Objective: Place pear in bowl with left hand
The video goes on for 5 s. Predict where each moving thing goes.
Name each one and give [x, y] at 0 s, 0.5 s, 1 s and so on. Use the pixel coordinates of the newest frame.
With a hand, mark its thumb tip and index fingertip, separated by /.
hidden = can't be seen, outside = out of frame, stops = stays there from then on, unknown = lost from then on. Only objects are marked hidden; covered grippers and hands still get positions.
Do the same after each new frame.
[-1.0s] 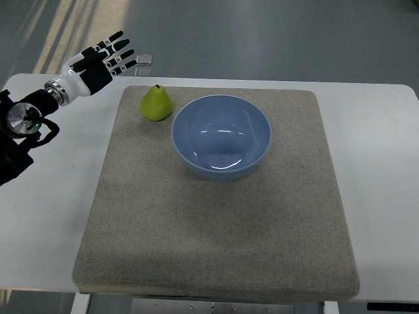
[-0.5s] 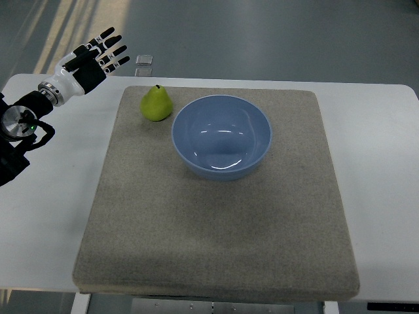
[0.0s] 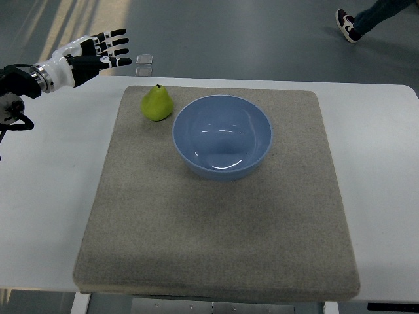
green pear: [156, 104] [156, 104] [156, 104] [156, 104] [156, 104] [158, 106] [158, 85] [171, 81] [202, 106] [217, 125] [216, 140]
black and white robot hand: [130, 61]/[125, 31] [141, 97]/[150, 54] [136, 100]/[153, 56] [136, 114]/[157, 73] [146, 124]/[167, 83] [155, 128]/[171, 94] [157, 108]/[173, 76] [167, 106]/[188, 73] [195, 130]/[223, 99] [210, 139]/[239, 102] [212, 130]/[241, 81]

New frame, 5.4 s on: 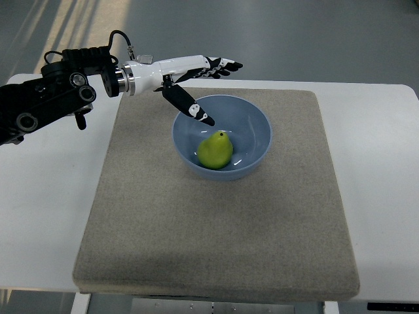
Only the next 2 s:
black and white robot hand: [213, 124]/[242, 65] [168, 35]/[159, 2] [127, 26]/[113, 0] [118, 32]/[108, 11] [109, 38]/[103, 21]

